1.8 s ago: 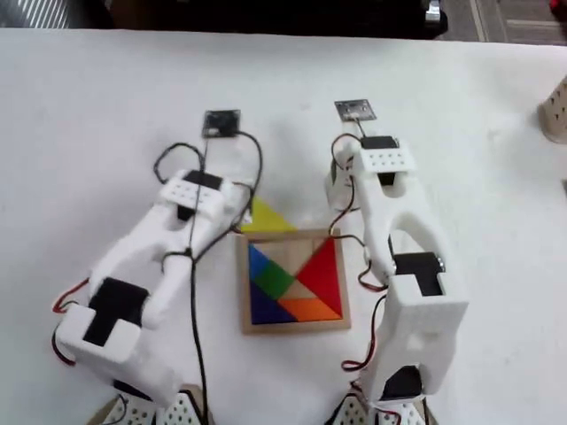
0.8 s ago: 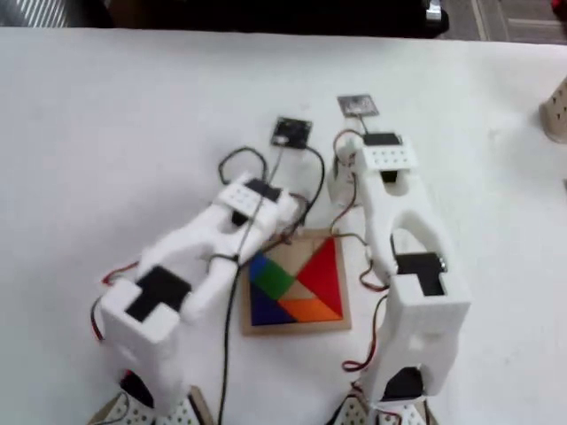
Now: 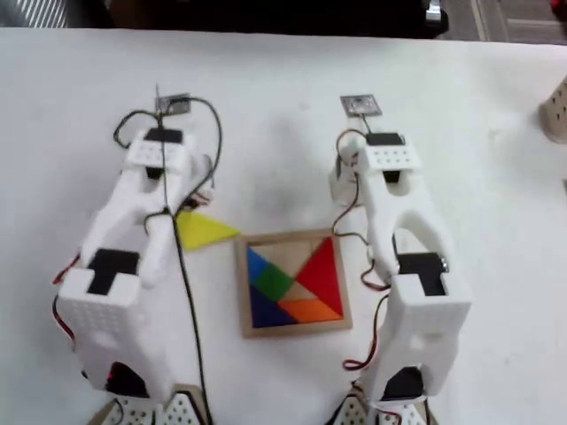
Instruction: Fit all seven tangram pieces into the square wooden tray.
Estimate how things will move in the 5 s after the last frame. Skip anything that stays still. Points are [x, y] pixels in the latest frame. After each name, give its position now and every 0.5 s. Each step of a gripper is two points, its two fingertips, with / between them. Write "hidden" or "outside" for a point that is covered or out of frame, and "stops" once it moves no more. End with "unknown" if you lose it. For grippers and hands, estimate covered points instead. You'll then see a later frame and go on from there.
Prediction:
yellow triangle tangram piece: [201, 230] [201, 230] [201, 230] [201, 230] [201, 230] [201, 228] [202, 212] [199, 188] [192, 174] [191, 179] [189, 188]
left gripper: [194, 210]/[184, 209] [198, 222]/[190, 216] [202, 251]/[199, 223] [197, 252]/[192, 224] [186, 251]/[182, 221] [189, 246]/[186, 215] [194, 231]/[188, 201] [197, 204]/[185, 181] [192, 174]/[178, 163] [191, 169]/[179, 161] [188, 174]/[173, 166]

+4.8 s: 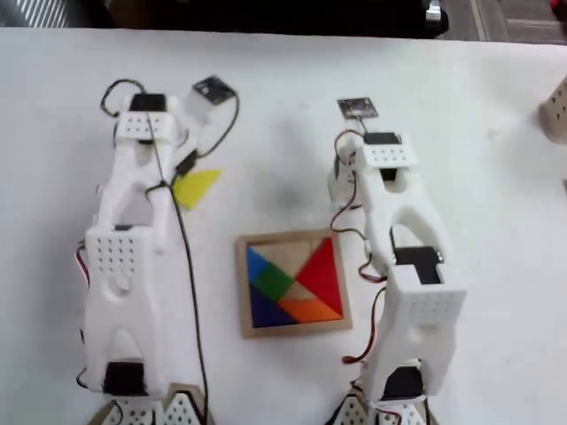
yellow triangle tangram piece: [189, 186] [190, 192] [191, 198] [192, 204] [192, 204] [200, 213] [202, 215] [203, 216] [205, 217] [205, 214] [205, 212]
left gripper: [187, 171]/[173, 163] [189, 179]/[174, 171] [191, 187]/[176, 179] [193, 195]/[177, 188] [191, 185]/[176, 180] [195, 203]/[179, 197] [211, 207]/[184, 198] [227, 212]/[189, 199] [244, 216]/[194, 200] [256, 217]/[191, 199] [263, 216]/[189, 198]

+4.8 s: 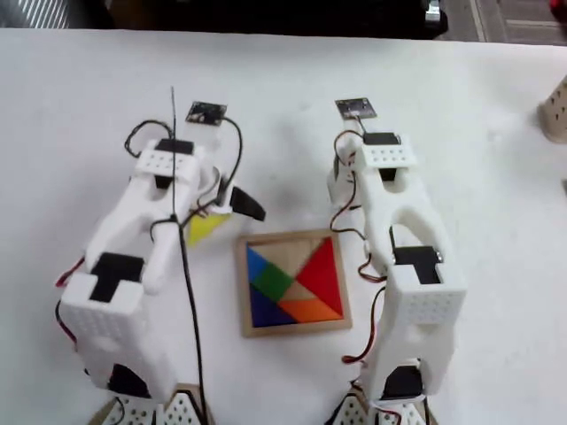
left gripper: [264, 218]/[190, 198] [261, 214]/[188, 196] [259, 210]/[186, 194] [259, 210]/[186, 194] [264, 213]/[190, 195] [268, 217]/[194, 197] [270, 219]/[195, 199] [266, 217]/[194, 199] [257, 217]/[193, 198] [252, 218]/[193, 199] [253, 220]/[194, 201]

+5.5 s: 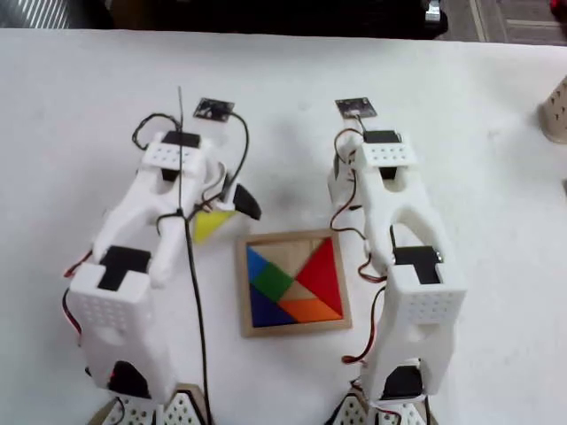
left gripper: [259, 218]/[198, 198] [256, 219]/[199, 199] [252, 220]/[197, 201] [244, 221]/[184, 203] [244, 213]/[183, 199] [245, 205]/[182, 196] [246, 203]/[182, 195] [247, 211]/[183, 197] [265, 213]/[193, 200] [266, 206]/[195, 198] [266, 212]/[197, 201]
right gripper: [341, 196]/[350, 195] [341, 196]/[350, 195] [341, 197]/[350, 196] [341, 197]/[350, 196] [340, 197]/[349, 196] [339, 197]/[348, 196] [336, 196]/[345, 195] [329, 195]/[338, 193] stops

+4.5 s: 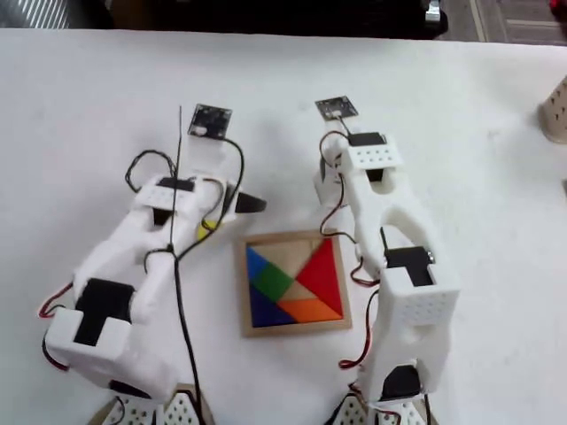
yellow triangle tangram piece: [212, 207] [215, 209] [218, 210] [221, 212] [225, 211] stops
left gripper: [266, 206]/[195, 198] [266, 212]/[197, 201] [266, 217]/[198, 204] [266, 222]/[200, 206] [269, 205]/[200, 197] [274, 216]/[213, 200] [269, 214]/[213, 200] [267, 211]/[213, 200] [275, 209]/[212, 199] [283, 207]/[211, 198] [286, 203]/[214, 192]

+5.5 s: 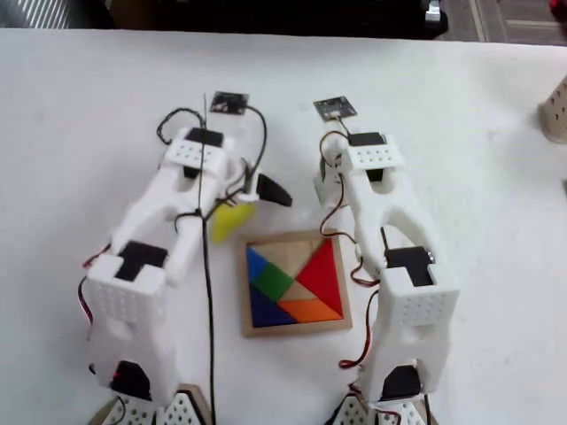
left gripper: [291, 205]/[220, 192] [281, 205]/[213, 194] [262, 207]/[201, 195] [216, 202]/[161, 194] [171, 193]/[139, 190] [144, 183]/[127, 184] [135, 176]/[119, 178] stops
right gripper: [329, 195]/[338, 193] [329, 195]/[338, 193] [329, 195]/[338, 193] [329, 195]/[338, 193] [328, 194]/[337, 192] [289, 197]/[298, 194] [239, 206]/[249, 203] [229, 210]/[243, 206] [212, 207]/[238, 200] [206, 202]/[235, 196] [200, 197]/[232, 191]

